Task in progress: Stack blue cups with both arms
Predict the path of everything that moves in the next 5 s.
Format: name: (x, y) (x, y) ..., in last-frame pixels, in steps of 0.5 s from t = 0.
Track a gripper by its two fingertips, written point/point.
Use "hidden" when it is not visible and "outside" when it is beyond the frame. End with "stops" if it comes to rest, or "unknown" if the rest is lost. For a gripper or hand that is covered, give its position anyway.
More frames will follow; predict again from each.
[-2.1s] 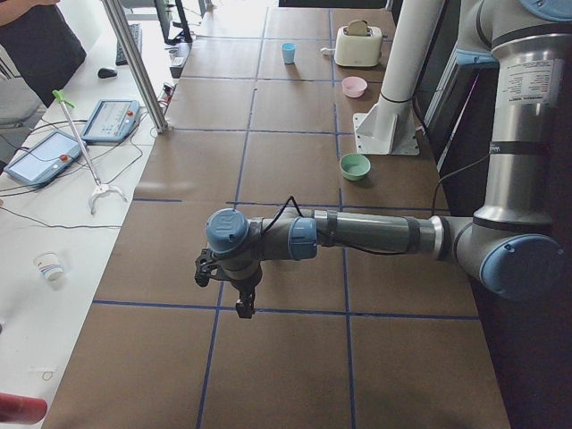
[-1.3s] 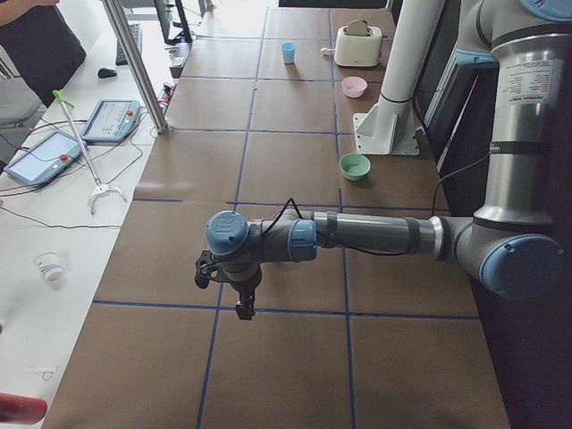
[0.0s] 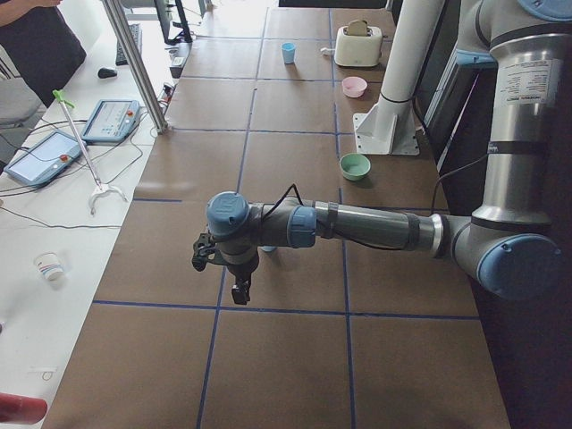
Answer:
light blue cup: (268, 237) (268, 237) (268, 237) (268, 237) (267, 237) (267, 234) (266, 224) (266, 212) (275, 165) (281, 134) (281, 128)
robot's left gripper: (248, 300)/(254, 269) (255, 258)/(257, 231) (260, 251)/(260, 226) (265, 253)/(264, 229) (270, 254)/(269, 230) (273, 257)/(272, 235) (273, 248)/(272, 244) (267, 221)/(267, 220) (266, 167)/(266, 166) (285, 135)/(285, 134) (285, 124)/(285, 123)

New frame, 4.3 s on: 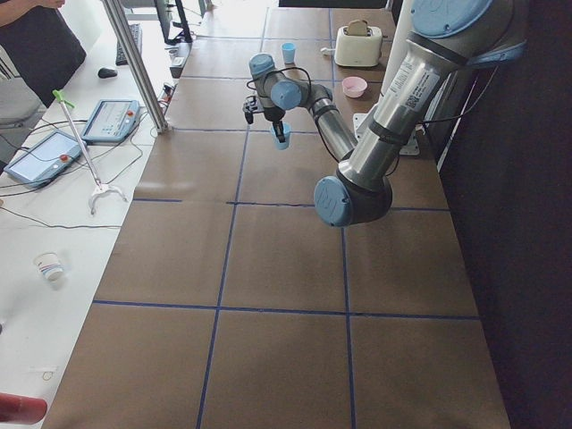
light blue cup: (281, 136) (281, 130) (281, 125) stops
robot's left gripper: (282, 143)/(282, 143) (285, 125)/(285, 125) (284, 124)/(284, 124) (283, 128)/(283, 127) (284, 130)/(282, 122) (286, 124)/(283, 109) (290, 115)/(286, 99) (288, 116)/(285, 99) (276, 124)/(275, 106) (261, 147)/(263, 128) (255, 182)/(260, 162)
robot's right gripper: (283, 1)/outside (283, 1)/outside (283, 1)/outside (283, 1)/outside (281, 4)/outside (281, 17)/(281, 11) (283, 32)/(284, 25) (286, 46)/(287, 39) (288, 51)/(288, 44) (288, 49)/(288, 49) (282, 44)/(282, 44)

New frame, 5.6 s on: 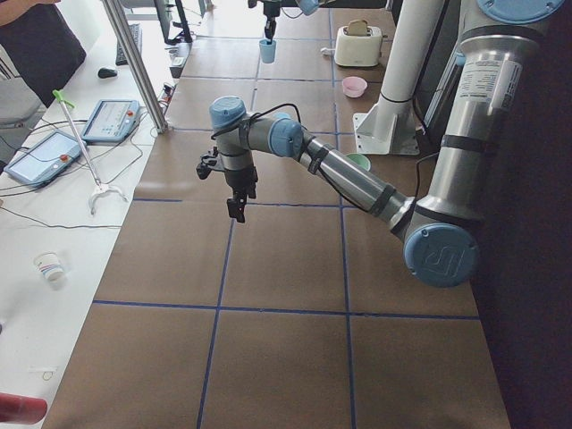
light blue cup: (267, 51) (277, 74) (282, 92) (283, 101) (282, 103) (281, 105) (281, 116) stops
robot's left gripper: (242, 223)/(253, 201) (223, 254)/(237, 230) (222, 259)/(236, 235) stops
robot's right gripper: (269, 49)/(269, 49) (276, 72)/(276, 72) (287, 90)/(287, 90) (283, 100)/(283, 100) (282, 102)/(282, 102) (282, 102)/(283, 102) (281, 104)/(284, 97) (278, 97)/(283, 87) (277, 72)/(279, 62) (275, 56)/(275, 46) (273, 34)/(271, 24)

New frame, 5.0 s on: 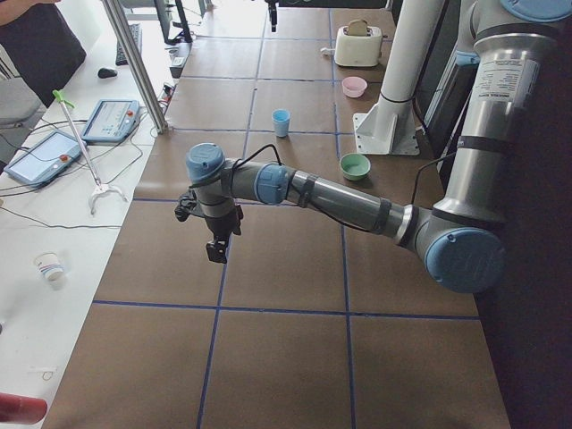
robot's left gripper: (225, 262)/(238, 237) (225, 288)/(238, 259) (232, 304)/(245, 274) (241, 316)/(252, 284) (247, 322)/(257, 290) stops
robot's right gripper: (273, 33)/(271, 24) (277, 19)/(274, 12) (279, 13)/(277, 8) (281, 10)/(279, 5) (281, 8)/(281, 2) stops

